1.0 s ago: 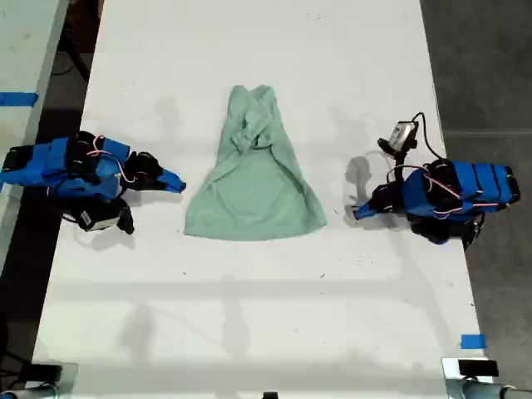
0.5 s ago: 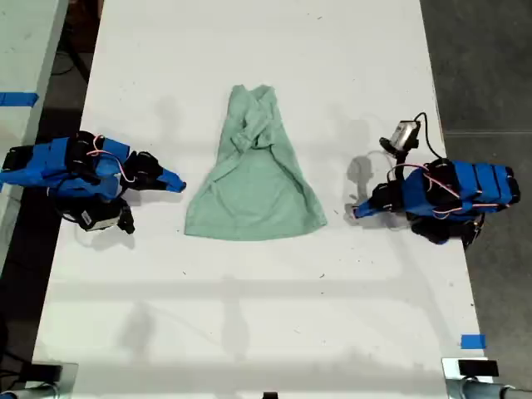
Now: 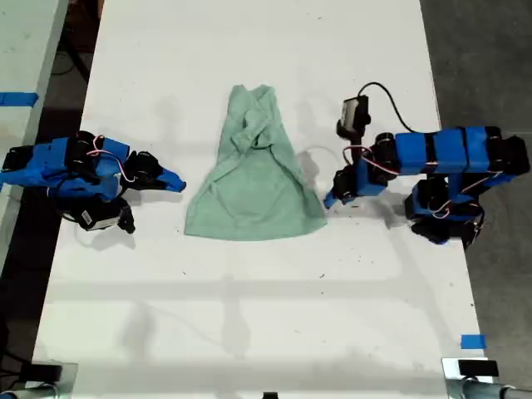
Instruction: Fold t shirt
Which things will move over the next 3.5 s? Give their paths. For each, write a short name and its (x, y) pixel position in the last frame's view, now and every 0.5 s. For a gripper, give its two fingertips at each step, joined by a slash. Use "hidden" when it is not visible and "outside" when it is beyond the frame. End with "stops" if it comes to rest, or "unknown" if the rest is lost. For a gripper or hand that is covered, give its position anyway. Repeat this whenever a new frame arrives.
robot's right gripper: (343, 201)/(332, 201) (322, 201)/(302, 204) (325, 204)/(323, 204) (289, 204)/(288, 204) (278, 219)/(260, 226) (319, 193)/(296, 197) (362, 208)/(351, 206) (359, 215)/(350, 213)

